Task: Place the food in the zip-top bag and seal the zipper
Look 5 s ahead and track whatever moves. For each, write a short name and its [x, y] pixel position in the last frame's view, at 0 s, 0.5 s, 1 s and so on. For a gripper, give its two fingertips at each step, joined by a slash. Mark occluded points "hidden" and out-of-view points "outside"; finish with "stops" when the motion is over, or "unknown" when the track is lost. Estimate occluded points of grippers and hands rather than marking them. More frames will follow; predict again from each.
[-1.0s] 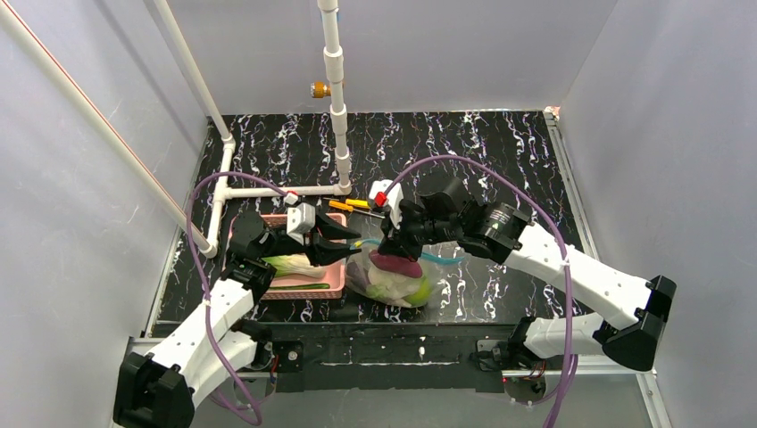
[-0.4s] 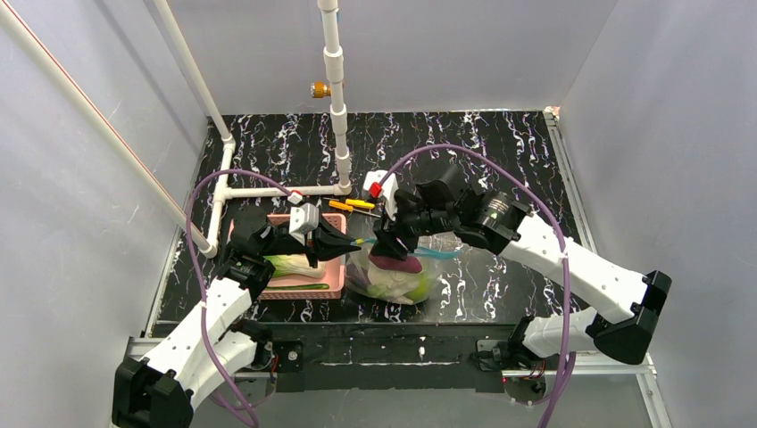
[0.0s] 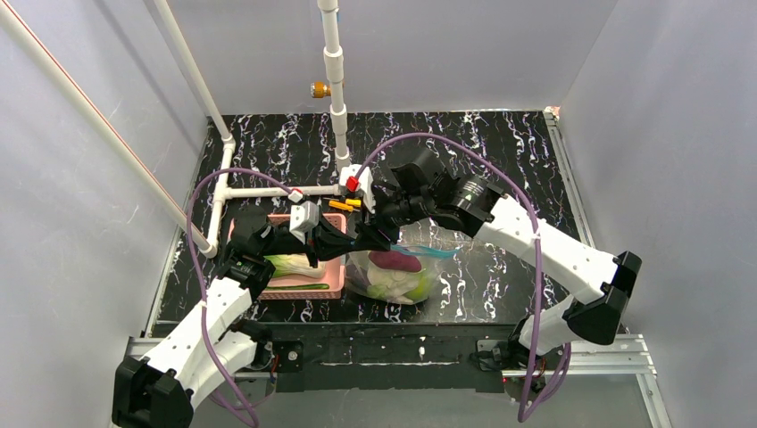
clear zip-top bag with toy food: [396, 272] [396, 271] [394, 271] [398, 273] [405, 278] [403, 278] [402, 278] [400, 270] [390, 256] [383, 254] [377, 248]
robot's left gripper: [359, 246]/[359, 246] [359, 244]/[359, 244] [360, 244]/[360, 244] [360, 244]/[360, 244] [362, 236]/[362, 253] [364, 245]/[364, 250] [365, 247]/[365, 247] [356, 226]/[356, 226] [338, 208]/[338, 208] [333, 204]/[333, 204] [334, 201]/[334, 201]
robot's right gripper: [353, 249]/[355, 233] [354, 244]/[354, 244] [366, 238]/[366, 238] [372, 239]/[373, 239] [372, 247]/[372, 246] [370, 250]/[370, 249] [369, 249]/[369, 248] [402, 247]/[402, 247] [434, 254]/[434, 254] [431, 272]/[446, 251] [386, 251]/[404, 224]

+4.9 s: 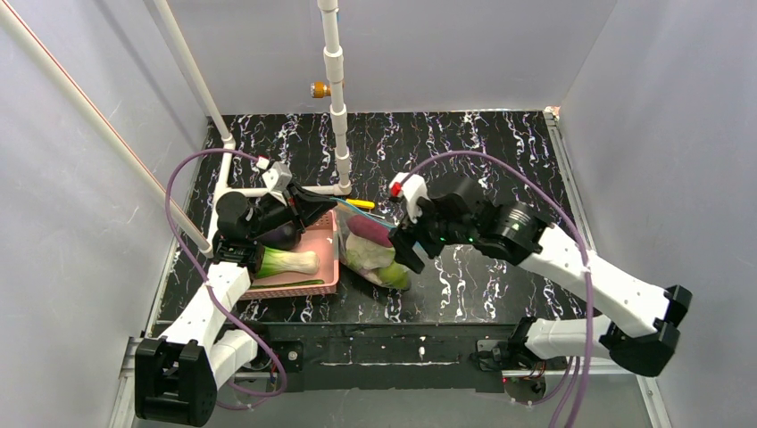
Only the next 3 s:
clear zip-top bag with toy food: [376, 248] [378, 248] [377, 248] [395, 244] [431, 242] [444, 241] [444, 241]
robot's left gripper: [334, 201]/[334, 201] [335, 202]/[335, 202] [334, 199]/[337, 205] [303, 177]/[329, 199] [289, 179]/[319, 194] [271, 179]/[305, 190] [235, 187]/[271, 196]
robot's right gripper: [395, 258]/[415, 229] [374, 240]/[384, 225] [379, 229]/[379, 229] [417, 206]/[417, 206] [457, 215]/[489, 216] [482, 201]/[520, 205] [530, 197]/[568, 201]

